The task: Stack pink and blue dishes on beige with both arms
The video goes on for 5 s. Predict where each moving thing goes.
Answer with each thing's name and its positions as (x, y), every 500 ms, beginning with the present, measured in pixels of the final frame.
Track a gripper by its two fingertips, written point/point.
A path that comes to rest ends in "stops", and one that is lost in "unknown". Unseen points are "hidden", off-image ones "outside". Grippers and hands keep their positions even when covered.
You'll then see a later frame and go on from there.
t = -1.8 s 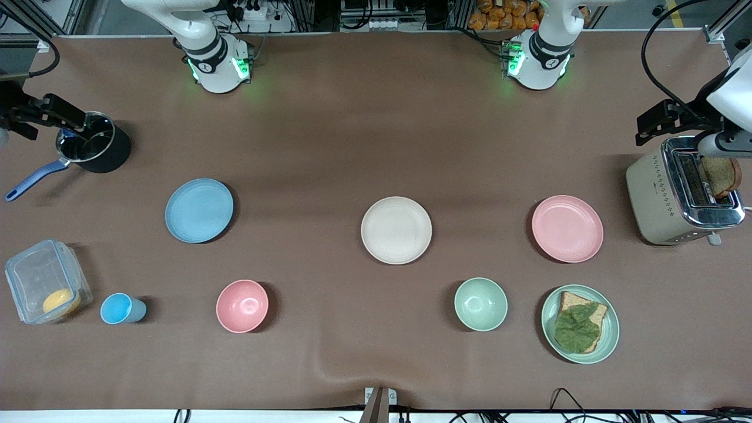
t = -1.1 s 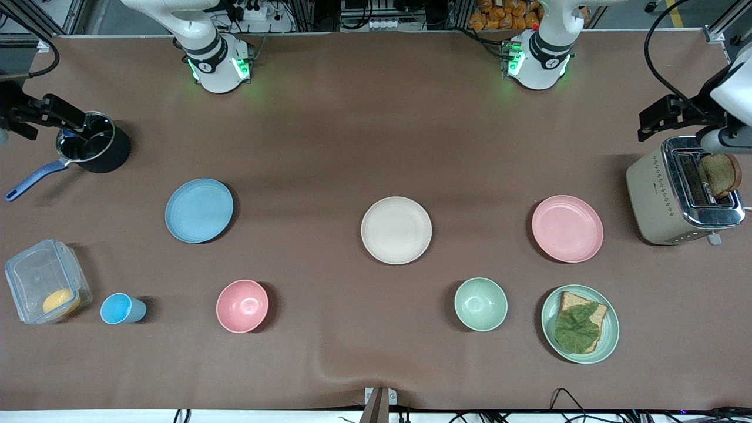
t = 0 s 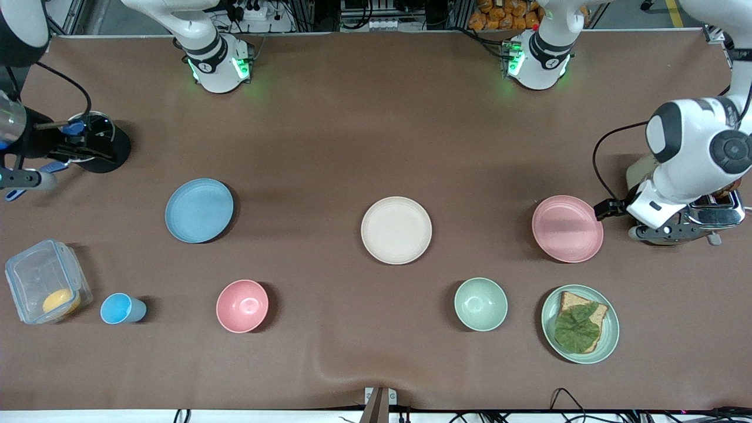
blue plate: (199, 210) (199, 210) (199, 210) (199, 210) (199, 211) (201, 212) (198, 212) (190, 207) (178, 202) (182, 205) (200, 209)
pink plate: (568, 228) (568, 228) (568, 228) (568, 228) (568, 228) (567, 228) (561, 232) (545, 233) (497, 222) (427, 219) (404, 225)
robot's left gripper: (599, 219)/(635, 217) (587, 228)/(618, 226) (588, 228)/(619, 226) (588, 229)/(618, 226) (587, 228)/(612, 226) (590, 229)/(604, 228) (594, 233)/(597, 232) (580, 231)/(581, 231) (531, 214)/(532, 214) (455, 220)/(457, 221) (436, 225)/(437, 226)
robot's right gripper: (70, 158)/(114, 158) (96, 191)/(136, 192) (130, 213)/(163, 215) (147, 216)/(173, 217) (163, 214)/(178, 214) (171, 214)/(173, 214) (166, 211)/(167, 211) (157, 205)/(158, 205) (139, 202)/(140, 202) (147, 207)/(148, 207) (161, 209)/(162, 209)

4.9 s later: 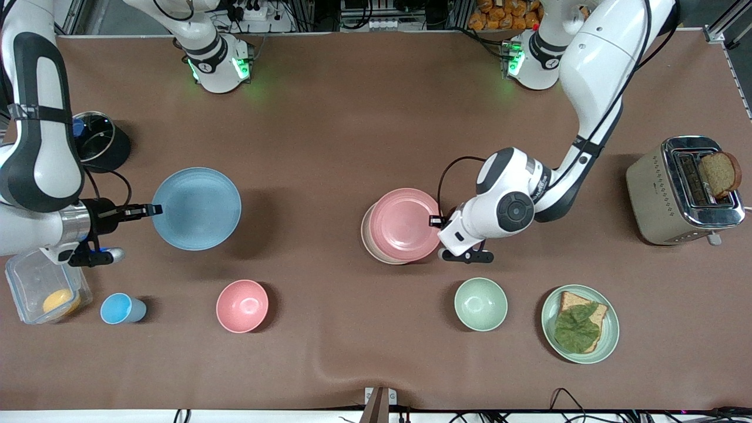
blue plate: (196, 209) (221, 211) (247, 213) (286, 215) (323, 216) (360, 217) (387, 224) (397, 228) stops
robot's left gripper: (439, 225)/(440, 226) (428, 227)/(430, 227) (430, 229)/(431, 229) (429, 230)/(431, 231) (429, 248)/(452, 249) (505, 242)/(545, 243) (554, 213)/(598, 212) (597, 188)/(644, 183) (621, 171)/(674, 169) (618, 167)/(670, 166) (622, 161)/(675, 161)
robot's right gripper: (159, 209)/(161, 209) (184, 211)/(186, 211) (211, 214)/(212, 214) (246, 215)/(248, 215) (277, 215)/(278, 215) (320, 217)/(322, 217) (354, 225)/(356, 224) (361, 225)/(369, 223) (332, 236)/(363, 230) (229, 252)/(266, 253) (104, 205)/(150, 211)

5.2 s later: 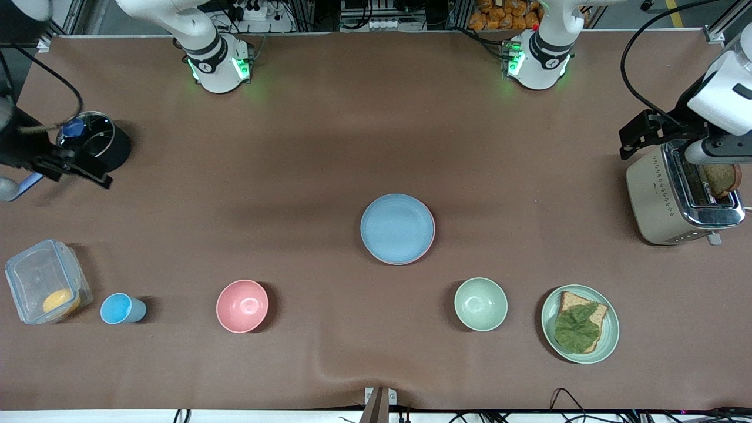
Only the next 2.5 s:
robot's left gripper: (624, 156)/(678, 155) (630, 147)/(683, 146) (632, 145)/(685, 143) (635, 145)/(688, 143) (634, 141)/(686, 139) (621, 138)/(673, 137)
robot's right gripper: (63, 177)/(109, 184) (41, 150)/(87, 158) stops

